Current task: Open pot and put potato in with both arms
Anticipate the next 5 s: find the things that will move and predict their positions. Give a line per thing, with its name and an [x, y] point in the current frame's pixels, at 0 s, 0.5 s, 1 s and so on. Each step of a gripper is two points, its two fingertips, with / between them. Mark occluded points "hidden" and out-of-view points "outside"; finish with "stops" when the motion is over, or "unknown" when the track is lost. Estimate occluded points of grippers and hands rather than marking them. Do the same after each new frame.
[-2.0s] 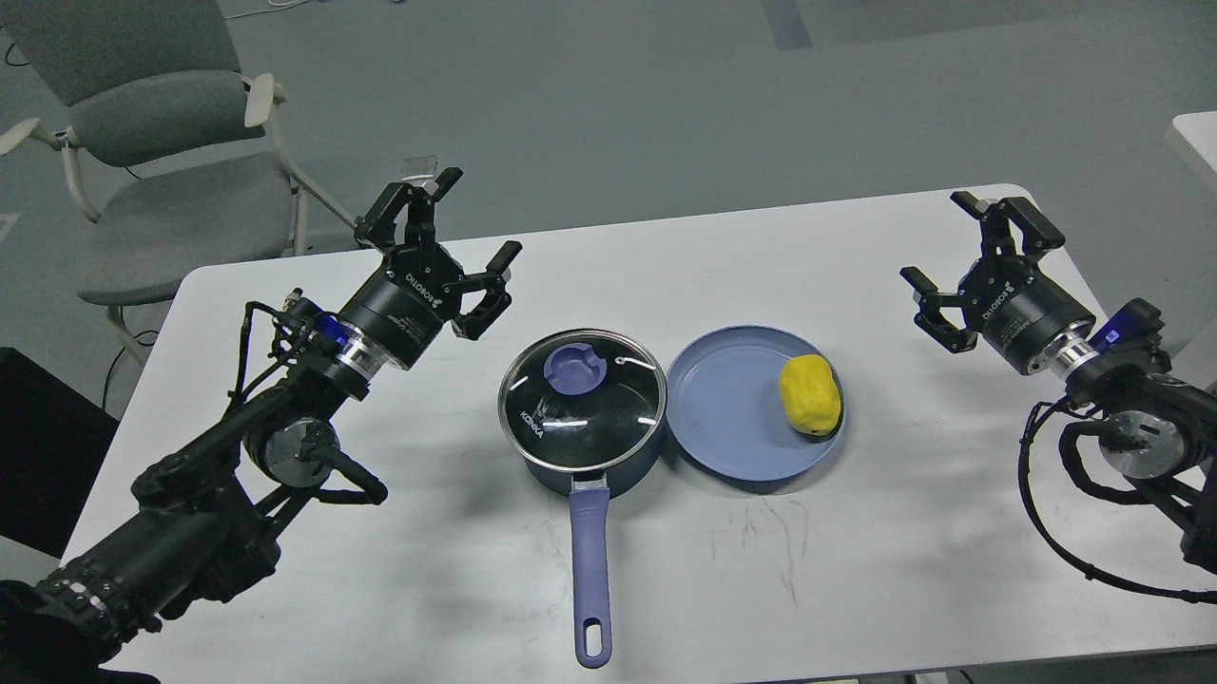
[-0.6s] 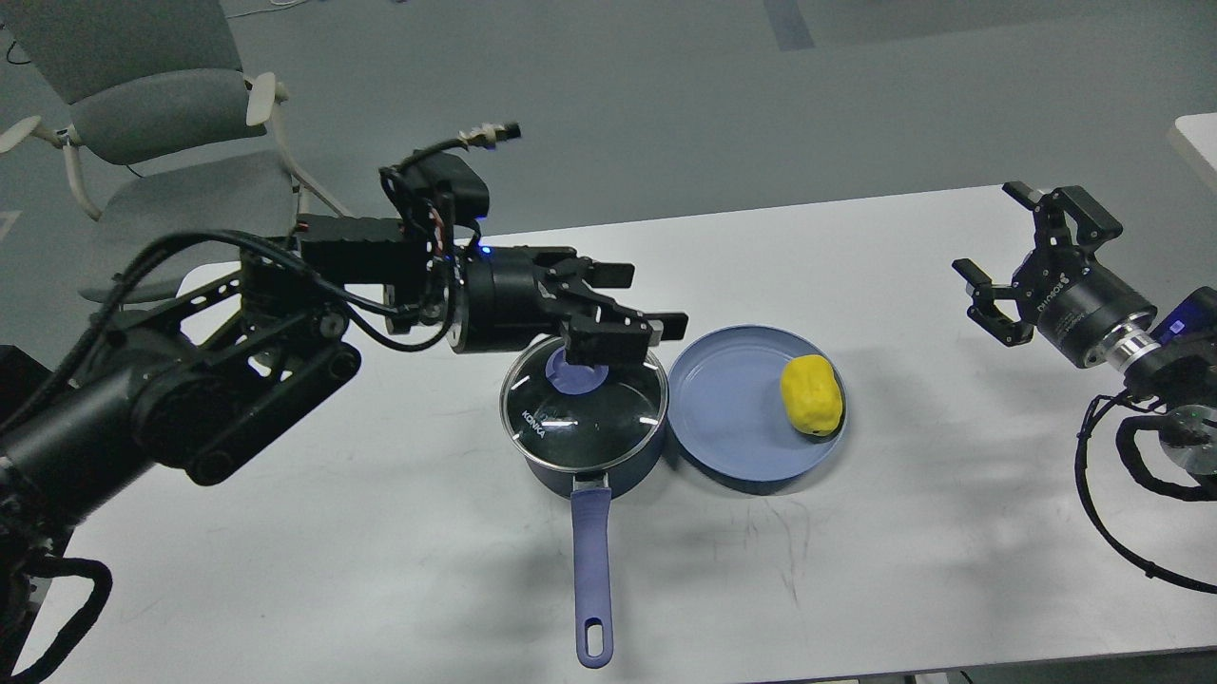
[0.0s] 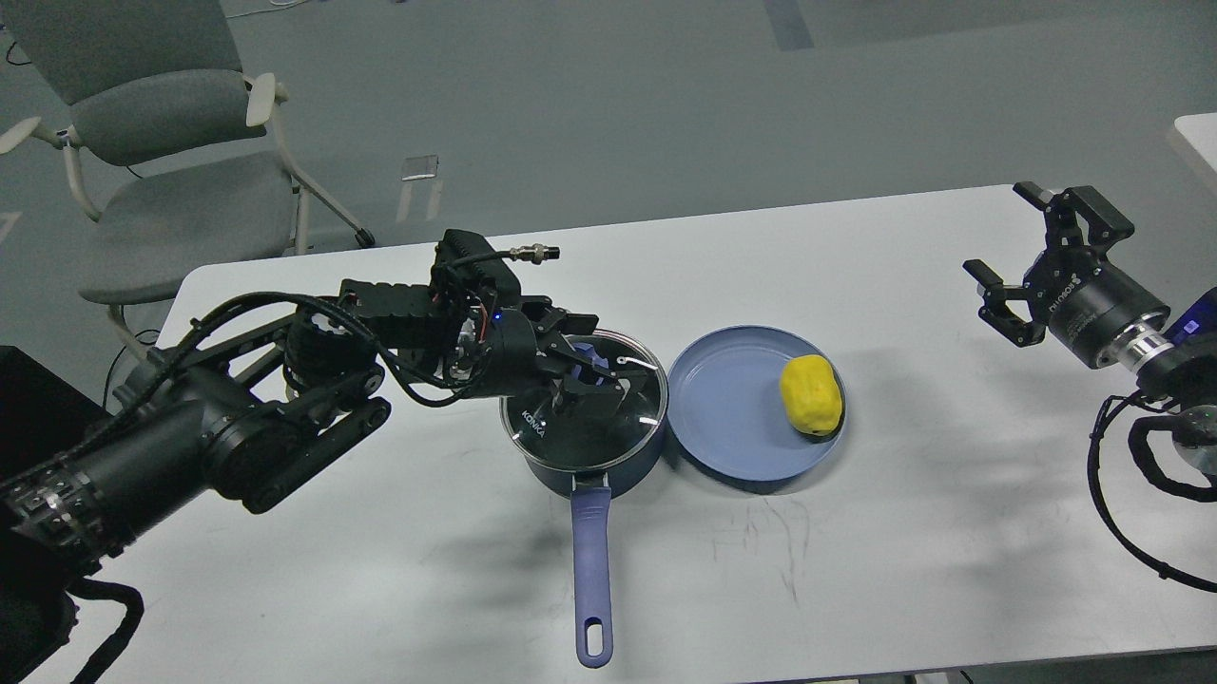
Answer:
glass lid with blue knob: [582, 397] [582, 397] [581, 396] [564, 375] [416, 336] [312, 432] [306, 452] [301, 460] stops
robot's left gripper: [647, 388]/[604, 335] [619, 395]/[575, 346] [612, 402]/[575, 361] [595, 368]/[574, 343] [433, 331]/[408, 312] [334, 421]/[305, 409] [331, 457]/[274, 441] [331, 324]/[278, 332] [397, 150]/[393, 207] [428, 151]/[424, 208] [432, 150]/[429, 207]
robot's right gripper: [1018, 186]/[967, 258] [1017, 187]/[967, 260] [1017, 186]/[967, 258] [1018, 184]/[967, 257] [1017, 183]/[967, 256] [1017, 184]/[966, 257] [1025, 184]/[974, 257] [1040, 143]/[993, 221] [900, 229]/[945, 259] [829, 358]/[887, 346] [825, 400]/[883, 377]

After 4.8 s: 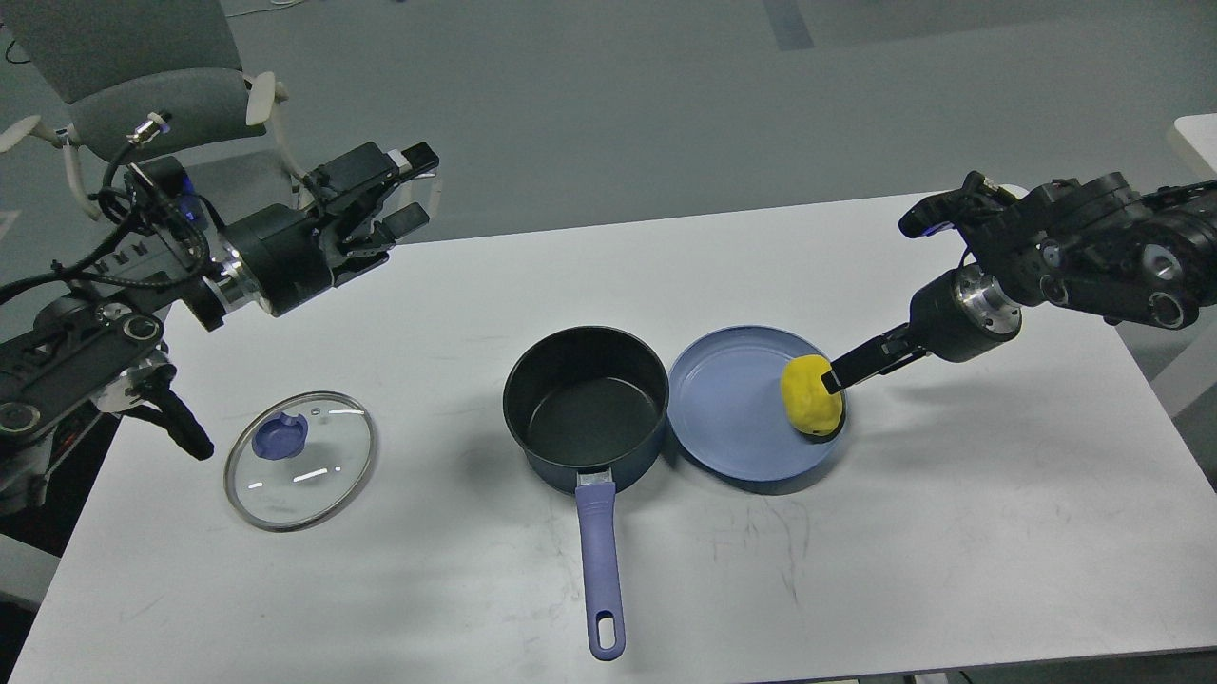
yellow potato: [810, 393] [810, 393] [810, 393] [810, 393] [808, 378] [748, 332] [664, 327] [631, 359] [608, 380] [576, 401] [580, 403]
robot's right gripper: [831, 391]/[889, 370] [817, 406]/[872, 383] [805, 409]/[858, 383] [806, 411]/[847, 390] [810, 403]/[830, 393] [770, 344]/[791, 334] [630, 365]/[651, 353] [617, 394]/[638, 381] [612, 400]/[652, 378] [602, 389]/[650, 364] [655, 163]/[710, 182]

